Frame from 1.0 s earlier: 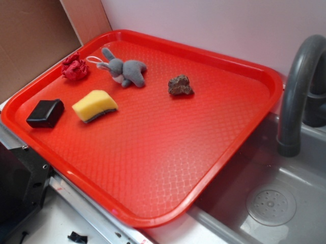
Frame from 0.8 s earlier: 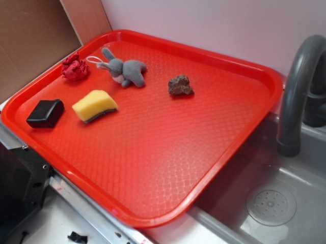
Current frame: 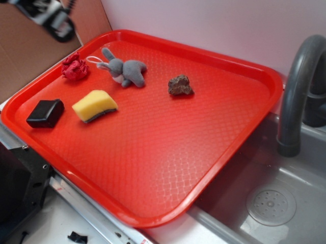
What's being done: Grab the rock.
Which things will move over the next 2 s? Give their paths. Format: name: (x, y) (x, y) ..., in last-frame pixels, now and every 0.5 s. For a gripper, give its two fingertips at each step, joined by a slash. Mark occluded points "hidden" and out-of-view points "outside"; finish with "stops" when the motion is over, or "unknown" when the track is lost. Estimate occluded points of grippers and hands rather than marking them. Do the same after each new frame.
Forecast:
brown rock: (180, 85) (180, 85) (180, 85) (180, 86) (171, 82)
robot's right gripper: (46, 15)/(69, 30) (118, 37)/(136, 56) (167, 65)/(181, 85) (184, 80)/(197, 100) (176, 81)/(189, 96)

